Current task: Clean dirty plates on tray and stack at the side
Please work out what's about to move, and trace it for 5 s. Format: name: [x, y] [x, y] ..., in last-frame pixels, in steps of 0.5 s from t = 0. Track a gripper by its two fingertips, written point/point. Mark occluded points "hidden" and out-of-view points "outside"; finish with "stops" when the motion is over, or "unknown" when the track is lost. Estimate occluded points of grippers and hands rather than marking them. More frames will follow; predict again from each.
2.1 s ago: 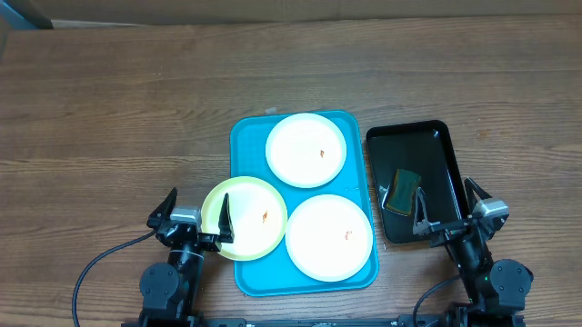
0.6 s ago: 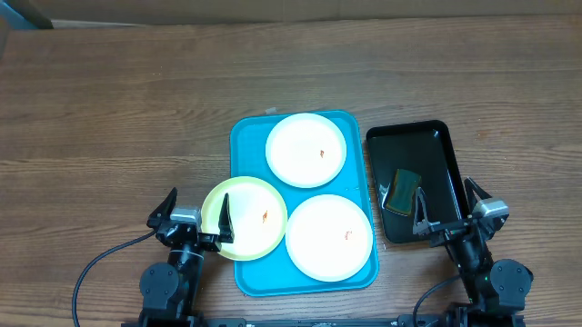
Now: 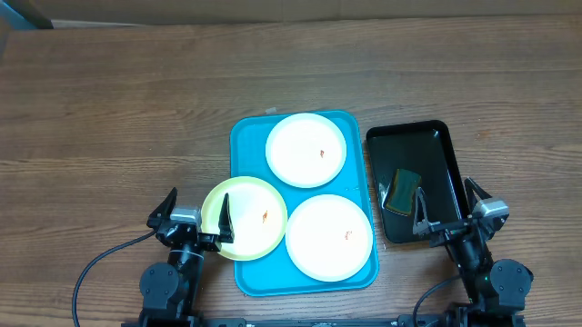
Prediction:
green and yellow sponge: [403, 192] [403, 192] [403, 192] [403, 192] [403, 192] [403, 191] [404, 191] [406, 188] [407, 186] [410, 183] [412, 182]
robot's left gripper: [178, 190]/[226, 195] [176, 191]/[224, 195] [201, 185]/[244, 200] [203, 177]/[248, 184] [237, 180]/[277, 175] [229, 180]/[277, 179] [203, 171]/[257, 171] [202, 171]/[256, 171] [204, 170]/[258, 170] [203, 174]/[257, 173] [224, 196]/[272, 197]
robot's right gripper: [421, 189]/[467, 181] [420, 189]/[467, 181] [411, 195]/[455, 181] [428, 164]/[473, 164] [412, 150]/[445, 163] [399, 178]/[421, 185] [408, 187]/[408, 187] [409, 169]/[427, 175] [406, 201]/[410, 203] [404, 179]/[427, 186] [413, 185]/[419, 187]

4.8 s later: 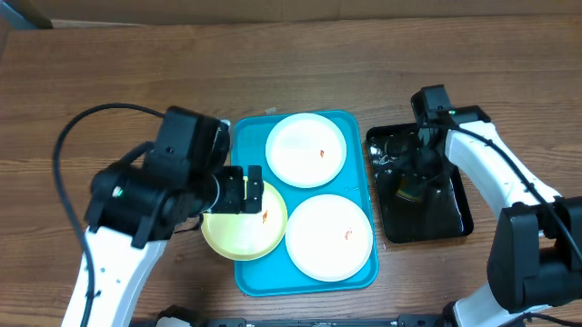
yellow-green plate: [244, 218] [244, 218] [244, 218] [244, 218] [246, 214] [248, 210] stops
green and yellow sponge: [414, 182] [410, 183] [410, 183] [410, 183] [410, 184] [411, 190] [410, 193] stops
robot's left gripper: [210, 190]/[262, 189] [237, 210]/[276, 212] [241, 230]/[243, 229] [249, 267]/[251, 267] [247, 266]/[250, 265] [239, 235]/[254, 232] [269, 237]/[294, 237] [281, 243]/[302, 242] [291, 250]/[293, 250] stops
robot's right gripper: [408, 175]/[425, 181] [417, 188]/[417, 188] [417, 189]/[418, 189] [417, 189]/[418, 189] [417, 189]/[418, 189] [417, 192]/[418, 192] [413, 186]/[416, 187] [403, 187]/[420, 192] [403, 194]/[419, 199] [408, 193]/[418, 197] [422, 208]/[422, 208]

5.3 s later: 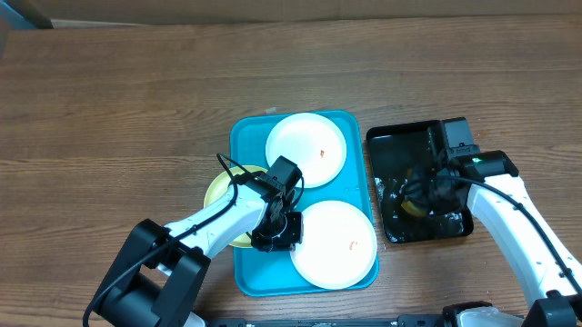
pinkish white plate: [333, 245] [335, 243] [335, 240] [335, 238] [335, 237] [335, 238] [342, 229] [354, 210] [386, 154] [406, 127] [408, 120]
green and yellow sponge: [416, 193] [351, 221] [359, 226] [366, 232] [386, 215] [414, 182] [412, 188] [413, 190] [413, 191] [413, 191] hidden
robot's left gripper: [293, 249]/[293, 249] [294, 247]/[294, 247] [294, 246]/[294, 246] [295, 247]/[295, 247] [294, 248]/[294, 248] [294, 248]/[294, 248] [298, 242]/[298, 242] [306, 226]/[307, 226] [338, 138]/[338, 138] [361, 120]/[361, 120] [383, 115]/[383, 115]
robot's right gripper: [420, 198]/[420, 198] [355, 225]/[355, 225] [352, 244]/[352, 244] [376, 237]/[376, 237] [386, 216]/[386, 216] [426, 181]/[426, 181] [411, 190]/[432, 199] [454, 163]/[482, 183] [461, 166]/[491, 189] [460, 172]/[490, 195] [460, 172]/[490, 195]

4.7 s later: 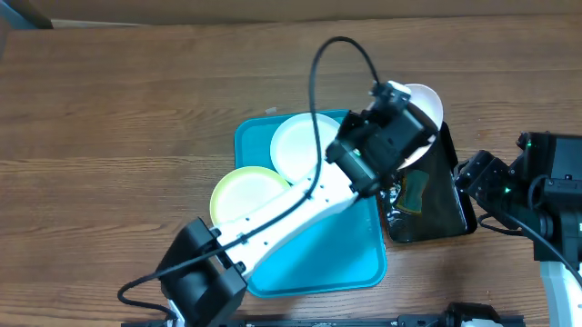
pinkish white plate: [406, 126] [410, 117] [406, 117] [396, 119] [356, 118] [198, 134] [123, 182] [118, 198] [123, 204] stops
robot's left gripper: [365, 116]/[365, 116] [383, 109]/[383, 109] [378, 107]/[379, 107] [362, 111]/[362, 111] [319, 116]/[320, 116] [138, 151]/[138, 151] [88, 225]/[89, 225] [103, 218]/[111, 200] [183, 193]/[213, 187] [196, 201]/[214, 199] [215, 212]/[215, 212]

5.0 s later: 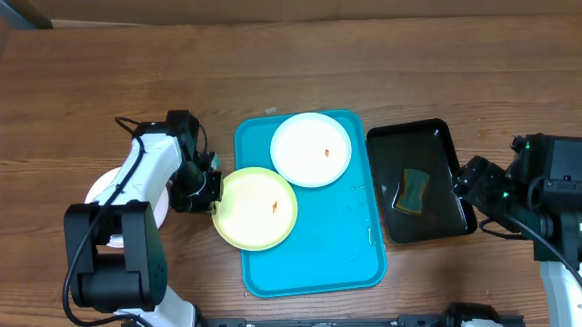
yellow-green plate: [255, 209] [296, 224] [298, 227] [299, 230] [299, 230] [299, 230] [301, 230] [304, 230] [308, 229] [310, 229] [312, 225]
green and yellow sponge: [413, 191] [413, 191] [411, 193] [411, 197] [421, 198] [420, 198] [416, 193] [410, 187] [376, 191] [314, 218] [321, 224]
robot's left gripper: [215, 212]/[215, 212] [255, 219]/[256, 219] [247, 232]/[268, 231] [248, 215]/[273, 213] [240, 201]/[276, 201] [243, 207]/[278, 207] [256, 219]/[276, 219] [262, 230]/[262, 230] [267, 230]/[267, 230] stops
robot's right gripper: [458, 179]/[491, 200] [444, 183]/[476, 201] [416, 188]/[435, 198] [414, 204]/[415, 204] [417, 196]/[435, 203] [428, 196]/[429, 197] [425, 200]/[425, 200] [430, 192]/[430, 192] [380, 193]/[380, 193] [320, 217]/[320, 217] [333, 223]/[333, 223]

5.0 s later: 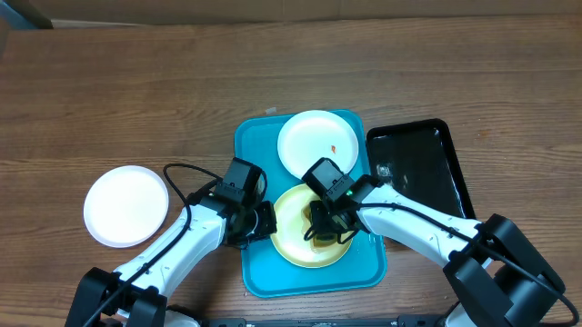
yellow-green plate: [312, 225] [335, 227] [342, 227] [343, 227] [343, 227] [344, 238] [342, 233] [340, 232] [351, 202] [392, 138] [405, 102]
green and yellow sponge: [321, 224] [355, 224] hidden [422, 185] [418, 190] stops
robot's left gripper: [270, 230]/[270, 230] [273, 232]/[273, 232] [267, 233]/[267, 233] [287, 222]/[301, 222] [297, 229]/[314, 232] [305, 231]/[305, 231] [302, 215]/[303, 216] [300, 215]/[305, 217] [312, 187]/[312, 187] [350, 110]/[351, 110] [373, 95]/[373, 95]
robot's right gripper: [333, 223]/[333, 223] [369, 218]/[369, 218] [378, 194]/[378, 194] [428, 169]/[428, 169] [415, 188]/[435, 197] [422, 168]/[446, 178] [425, 172]/[452, 182] [425, 174]/[452, 185] [425, 174]/[452, 186] [425, 175]/[452, 188] [425, 178]/[452, 191]

